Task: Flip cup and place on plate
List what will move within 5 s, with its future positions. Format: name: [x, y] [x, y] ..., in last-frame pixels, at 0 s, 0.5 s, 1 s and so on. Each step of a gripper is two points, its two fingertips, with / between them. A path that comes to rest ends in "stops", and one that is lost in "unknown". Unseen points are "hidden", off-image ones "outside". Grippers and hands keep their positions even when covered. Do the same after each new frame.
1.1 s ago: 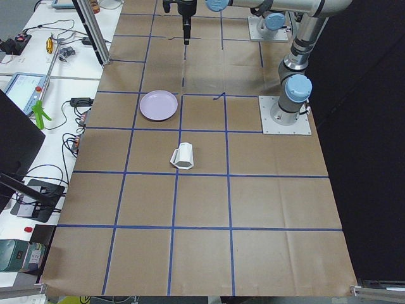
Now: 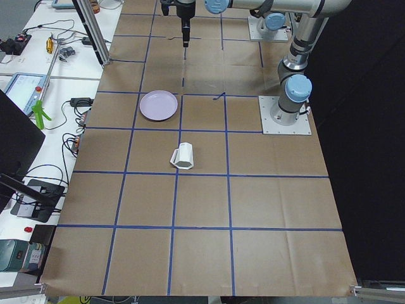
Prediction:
white faceted cup: [184, 156] [184, 156] [184, 156] [184, 156] [184, 156] [184, 156] [184, 156] [184, 156] [183, 155] [179, 147] [173, 131]
black robot gripper: [186, 47]/[186, 44] [171, 78]/[171, 75] [165, 121]/[165, 118] [165, 173]/[166, 168] [172, 165]/[173, 167] [180, 156]/[181, 162] [184, 154]/[184, 160] [185, 153]/[186, 159] [186, 152]/[186, 157] [183, 146]/[183, 151] [177, 132]/[178, 134]

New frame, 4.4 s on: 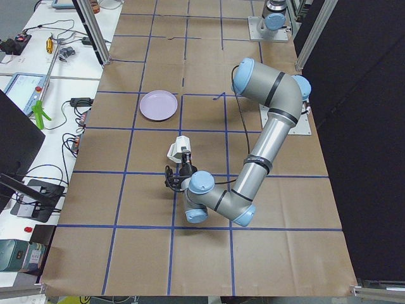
white faceted cup: [180, 149] [174, 133] [168, 117] [162, 102] [159, 93] [155, 84] [153, 81] [155, 89] [158, 98] [159, 102] [160, 101]
black robot gripper: [184, 148]/[184, 153] [178, 134]/[178, 136] [172, 120]/[173, 120] [167, 107]/[167, 104] [163, 93]/[163, 91] [159, 80]/[159, 78] [156, 74]/[156, 72] [158, 82]/[158, 80] [160, 91]/[160, 89] [162, 89]/[162, 87] [166, 76]/[166, 73]

